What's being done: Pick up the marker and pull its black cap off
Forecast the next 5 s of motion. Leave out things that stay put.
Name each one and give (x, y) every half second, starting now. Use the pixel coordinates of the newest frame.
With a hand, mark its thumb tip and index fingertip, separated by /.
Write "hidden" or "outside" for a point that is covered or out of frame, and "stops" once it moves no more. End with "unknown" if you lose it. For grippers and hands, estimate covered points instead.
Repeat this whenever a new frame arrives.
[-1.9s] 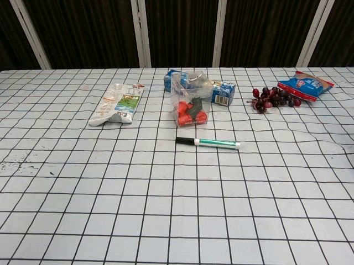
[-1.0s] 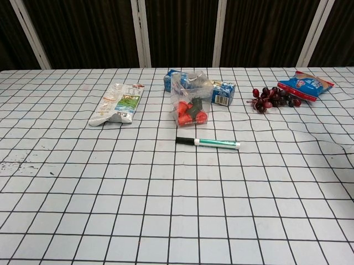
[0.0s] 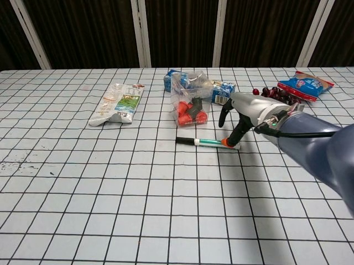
right hand: (223, 142)/(221, 126) (223, 149)/(223, 140) (224, 152)/(226, 142) (225, 154)/(229, 144) (226, 153)/(228, 144) (226, 153)/(227, 144) (224, 154)/(226, 144) stops

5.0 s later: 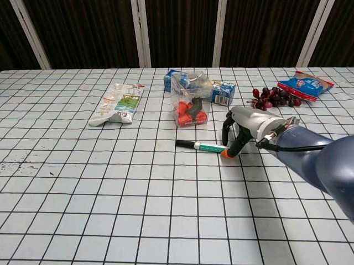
green and white marker: (216, 149) (216, 148) (215, 148) (213, 142) (228, 121) (226, 92) (181, 72) (149, 68) (138, 71) (131, 74) (126, 77)
black marker cap: (185, 144) (185, 143) (183, 142) (181, 135) (192, 113) (183, 88) (130, 68) (95, 65) (84, 68) (77, 71) (72, 73)
left hand: outside outside outside outside outside outside outside (4, 71)/(11, 31) (26, 79)/(39, 42) (42, 84)/(58, 52) (53, 84)/(66, 57)
right hand: (222, 153)/(225, 145) (222, 154)/(225, 145) (220, 154)/(224, 145) (219, 148)/(223, 139) (235, 129)/(239, 118) (237, 100)/(240, 86) (190, 79)/(194, 65) (159, 76)/(164, 61) (148, 80)/(153, 65) (140, 83)/(146, 68) (136, 85)/(141, 71)

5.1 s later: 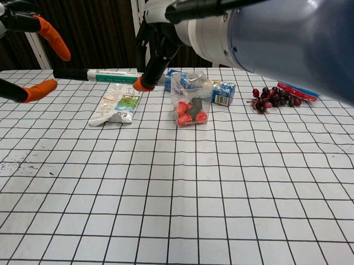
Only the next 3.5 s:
green and white marker: (125, 78) (127, 79) (129, 81) (131, 83) (141, 90) (180, 120) (191, 142) (195, 149)
black marker cap: (71, 74) (73, 76) (75, 78) (73, 81) (62, 90) (63, 147) (84, 155) (90, 154)
left hand: (55, 84)/(67, 58) (65, 86)/(75, 65) (70, 87)/(77, 70) (68, 89)/(73, 73) (53, 92)/(59, 75) (32, 121)/(45, 91) (6, 107)/(15, 47) outside
right hand: (136, 86)/(141, 71) (137, 88)/(143, 73) (139, 89)/(144, 75) (142, 90)/(147, 76) (154, 97)/(159, 85) (192, 127)/(196, 116) (221, 144)/(219, 104) outside

